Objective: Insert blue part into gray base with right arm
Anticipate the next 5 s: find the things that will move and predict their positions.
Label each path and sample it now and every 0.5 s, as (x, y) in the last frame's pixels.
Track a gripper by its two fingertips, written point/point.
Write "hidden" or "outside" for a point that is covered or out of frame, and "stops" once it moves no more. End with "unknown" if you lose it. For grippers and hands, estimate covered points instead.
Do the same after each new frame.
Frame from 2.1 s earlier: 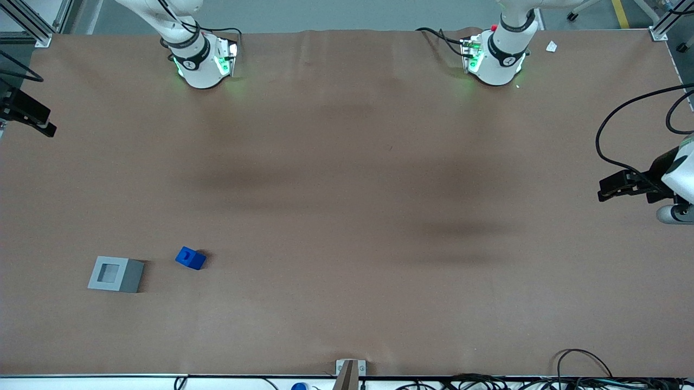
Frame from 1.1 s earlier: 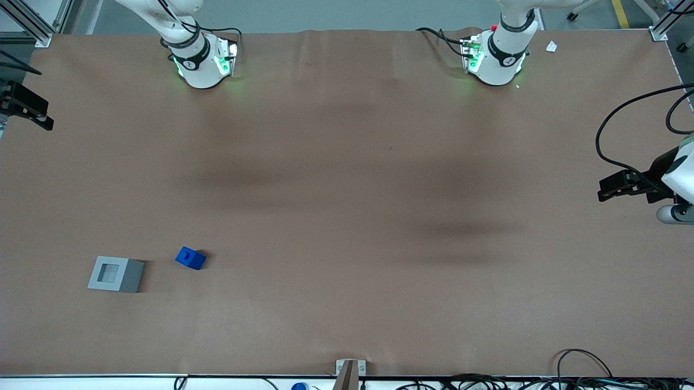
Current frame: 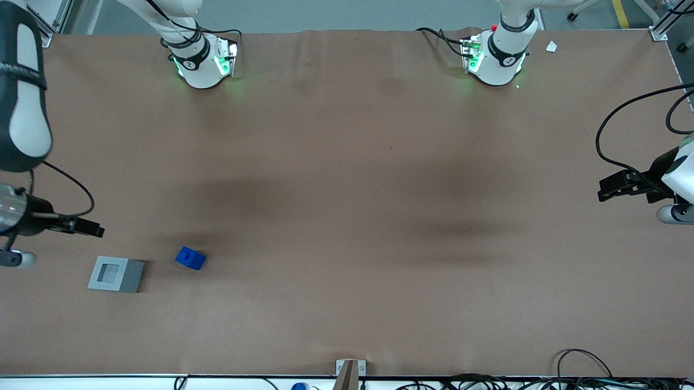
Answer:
blue block: (191, 258) (191, 258) (191, 258) (191, 258) (191, 258) (191, 258) (190, 258) (188, 259) (186, 260) (161, 258) (125, 256)
gripper: (67, 228)/(102, 233) (120, 250)/(149, 261) (156, 252)/(183, 265) (160, 245)/(186, 257) (162, 251)/(188, 264) (170, 252)/(195, 265) (176, 252)/(198, 264) (183, 251)/(198, 259) (184, 253)/(197, 260) (149, 245)/(165, 248) (112, 246)/(129, 246)

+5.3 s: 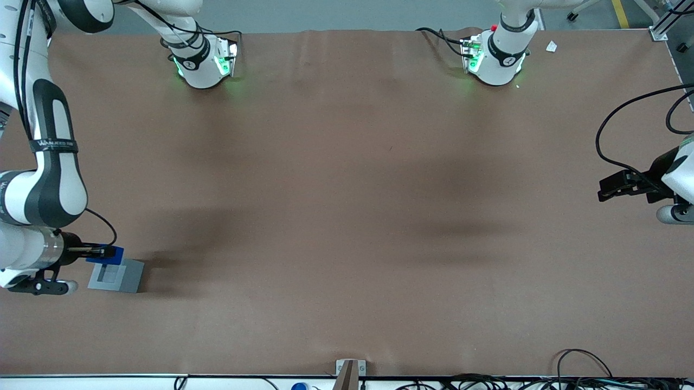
blue block: (105, 255) (103, 263) (100, 272) (98, 280) (98, 278) (98, 276) stops
gripper: (96, 251)/(113, 252) (84, 261)/(101, 263) (84, 271)/(101, 273) (88, 274)/(105, 276) (89, 273)/(105, 276) (89, 271)/(106, 273) (90, 269)/(106, 271) (90, 268)/(106, 271) (90, 268)/(106, 271) (90, 268)/(107, 270) (95, 266)/(110, 268)

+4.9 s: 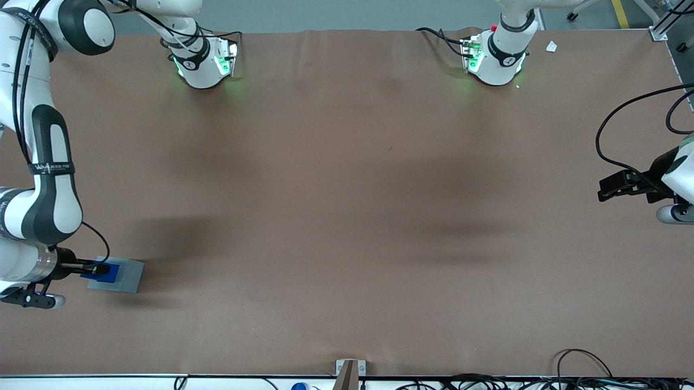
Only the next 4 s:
gripper: (92, 267)/(108, 269) (97, 266)/(112, 268) (95, 270)/(111, 273) (85, 274)/(115, 278) (54, 264)/(89, 267) (16, 204)/(63, 207) (46, 146)/(94, 149) (44, 146)/(89, 150) (22, 145)/(69, 149)

